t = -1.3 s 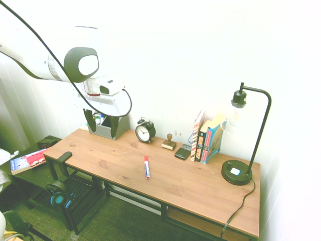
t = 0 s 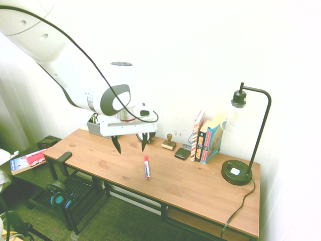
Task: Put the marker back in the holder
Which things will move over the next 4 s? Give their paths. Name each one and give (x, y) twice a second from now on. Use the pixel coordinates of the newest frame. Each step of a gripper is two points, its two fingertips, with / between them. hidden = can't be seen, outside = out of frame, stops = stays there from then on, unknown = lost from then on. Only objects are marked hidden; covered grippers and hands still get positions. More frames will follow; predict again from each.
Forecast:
red-capped marker: (147, 168) (147, 168) (147, 168) (147, 168) (141, 153) (120, 126) (99, 118) (99, 119) (104, 122)
gripper: (142, 149)/(122, 151) (145, 154)/(126, 156) (148, 164)/(137, 165) (149, 166)/(145, 167) (148, 160)/(146, 160) (117, 122)/(115, 122) (100, 116)/(99, 116) (99, 118)/(98, 117) (106, 122)/(106, 122)

